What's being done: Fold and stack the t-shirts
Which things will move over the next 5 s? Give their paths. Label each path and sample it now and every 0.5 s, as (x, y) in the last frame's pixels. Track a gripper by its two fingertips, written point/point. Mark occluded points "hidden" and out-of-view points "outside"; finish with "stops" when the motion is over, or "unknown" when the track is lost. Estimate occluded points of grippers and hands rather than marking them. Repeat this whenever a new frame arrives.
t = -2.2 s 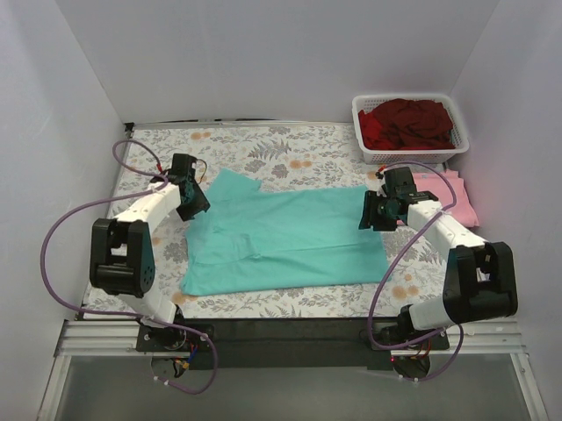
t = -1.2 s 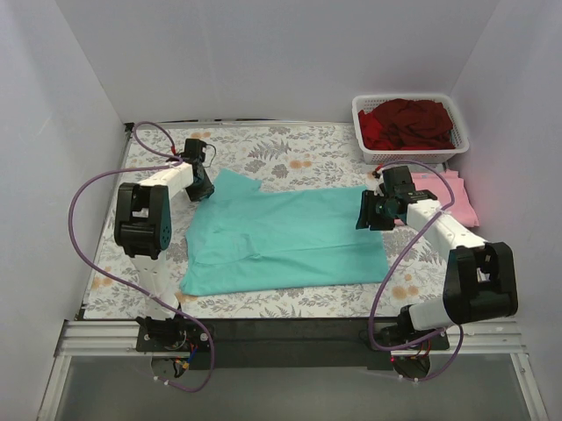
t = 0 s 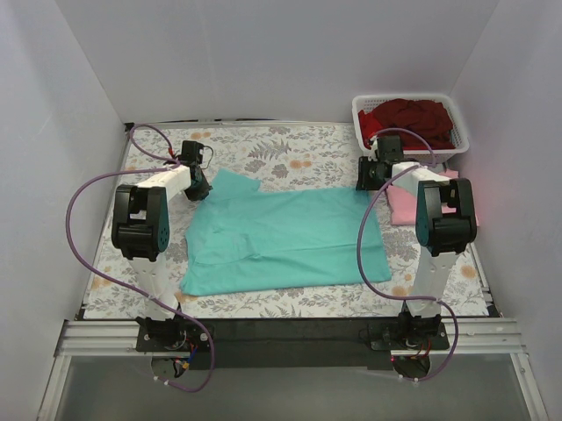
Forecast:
teal t-shirt: (282, 236) (282, 236) (283, 236) (284, 238) (285, 246) (285, 249) stops
robot's left gripper: (202, 199)/(204, 198) (202, 199)/(204, 198) (202, 197)/(203, 197) (193, 193)/(195, 192) (192, 212)/(193, 211) (192, 230)/(194, 229) (192, 230)/(194, 229) (189, 242)/(200, 235) (194, 212)/(209, 203) (207, 217)/(217, 211) (214, 213)/(216, 212)
robot's right gripper: (357, 188)/(367, 188) (361, 186)/(362, 186) (364, 180)/(364, 180) (371, 187)/(371, 187) (378, 202)/(378, 202) (378, 216)/(378, 216) (378, 220)/(378, 220) (371, 220)/(380, 222) (369, 213)/(382, 216) (368, 229)/(381, 231) (367, 231)/(381, 233)

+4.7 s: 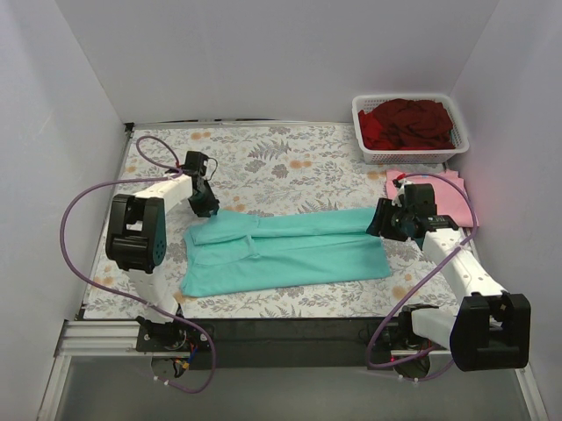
teal t-shirt: (285, 251) (285, 251) (287, 252) (287, 252) (287, 252) (289, 253) (292, 254) (292, 254) (292, 254) (294, 252) (298, 247)
robot's left gripper: (211, 216)/(216, 213) (213, 210)/(214, 209) (215, 246)/(217, 245) (211, 264)/(213, 263) (198, 263)/(212, 251) (204, 258)/(217, 248) (206, 259)/(218, 249) (207, 265)/(215, 258) (205, 268)/(213, 261) (206, 247)/(214, 239) (211, 236)/(218, 230)
robot's right gripper: (368, 230)/(381, 233) (366, 231)/(379, 234) (352, 233)/(365, 234) (318, 231)/(329, 229) (282, 232)/(291, 229) (253, 250)/(259, 248) (267, 245)/(273, 242) (310, 237)/(317, 236) (326, 242)/(334, 242) (317, 246)/(324, 244) (315, 274)/(322, 271)

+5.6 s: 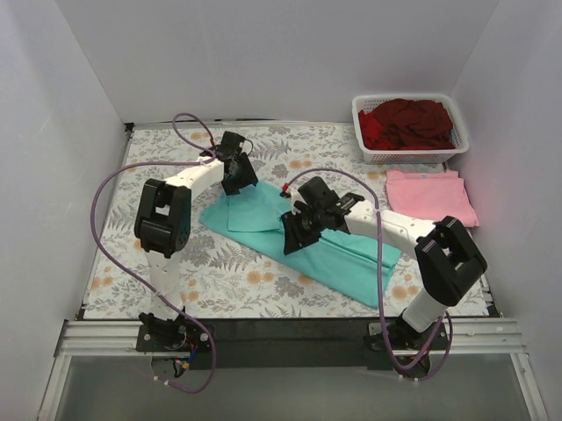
teal t-shirt: (302, 242) (298, 236) (293, 229) (324, 204) (326, 203) (323, 202) (314, 201) stops
robot's left gripper: (238, 192)/(253, 184) (185, 189)/(211, 174) (182, 226)/(209, 215) (188, 231)/(216, 220) (191, 225)/(220, 217) (193, 226)/(221, 217) (197, 230)/(225, 222) (215, 242)/(242, 234) (245, 264)/(272, 258) (251, 266)/(275, 261) (255, 269)/(279, 264)
robot's right gripper: (284, 253)/(291, 250) (250, 224)/(257, 221) (245, 215)/(252, 212) (292, 159)/(300, 159) (321, 227)/(326, 225) (320, 280)/(325, 278) (274, 271)/(280, 267) (328, 246)/(341, 244) (342, 267)/(354, 267) (343, 265)/(353, 265) (345, 270)/(351, 270)

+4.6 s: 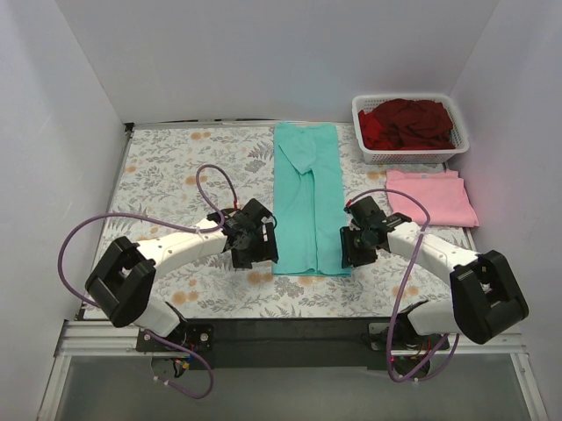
teal t-shirt: (310, 200) (310, 200) (310, 200) (309, 203) (299, 221) (287, 238) (284, 224) (283, 219) (282, 214) stops
robot's left gripper: (252, 266)/(276, 261) (256, 269)/(279, 264) (262, 270)/(279, 267) (272, 271)/(276, 271) (259, 302)/(260, 302) (260, 299)/(262, 299) (253, 251)/(255, 251) (251, 233)/(252, 233) (246, 232)/(247, 232) (246, 231)/(247, 230) (252, 227)/(253, 226)
robot's right gripper: (343, 265)/(353, 265) (345, 270)/(351, 270) (346, 271)/(347, 271) (345, 272)/(345, 272) (337, 298)/(337, 298) (331, 283)/(331, 283) (322, 228)/(322, 228) (320, 221)/(320, 221) stops

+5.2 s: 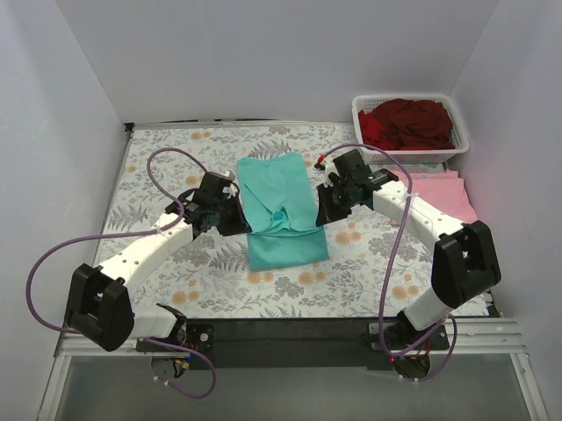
robot's left gripper: (250, 230)/(251, 230) (246, 199)/(247, 199) (242, 208)/(243, 207) (241, 211)/(247, 209) (236, 219)/(251, 214) (244, 242)/(256, 238) (247, 250)/(255, 247) (250, 254)/(258, 251) (266, 251)/(274, 249) (266, 253)/(275, 251) (260, 255)/(269, 252)
robot's right gripper: (317, 223)/(317, 223) (313, 189)/(313, 189) (313, 197)/(313, 197) (313, 197)/(318, 196) (319, 219)/(327, 218) (317, 236)/(322, 236) (325, 248)/(325, 248) (333, 258)/(336, 258) (299, 231)/(302, 230) (297, 208)/(300, 207) (305, 186)/(309, 185)

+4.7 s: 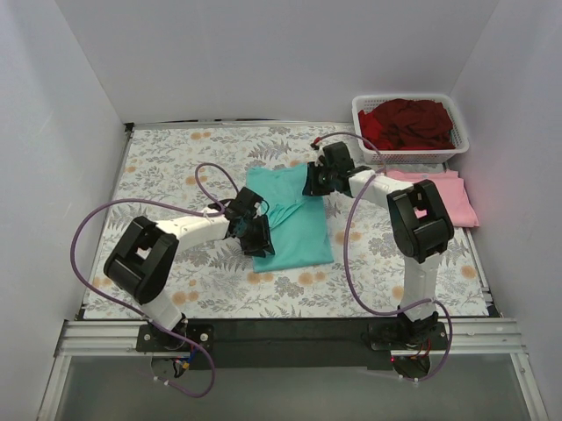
robot's left gripper: (265, 255)/(274, 253) (259, 252)/(269, 249) (243, 241)/(253, 237) (239, 248)/(249, 244) (251, 246)/(259, 242) (251, 252)/(258, 248) (254, 227)/(260, 223) (251, 220)/(257, 216) (241, 226)/(257, 219) (234, 265)/(255, 258) (234, 269)/(256, 263)
robot's right gripper: (304, 192)/(307, 192) (295, 197)/(298, 196) (266, 244)/(269, 243) (258, 207)/(261, 206) (296, 218)/(299, 218) (316, 253)/(319, 254) (311, 213)/(314, 214) (314, 209)/(317, 211) (321, 218)/(329, 218) (325, 261)/(336, 260) (321, 263)/(333, 262)

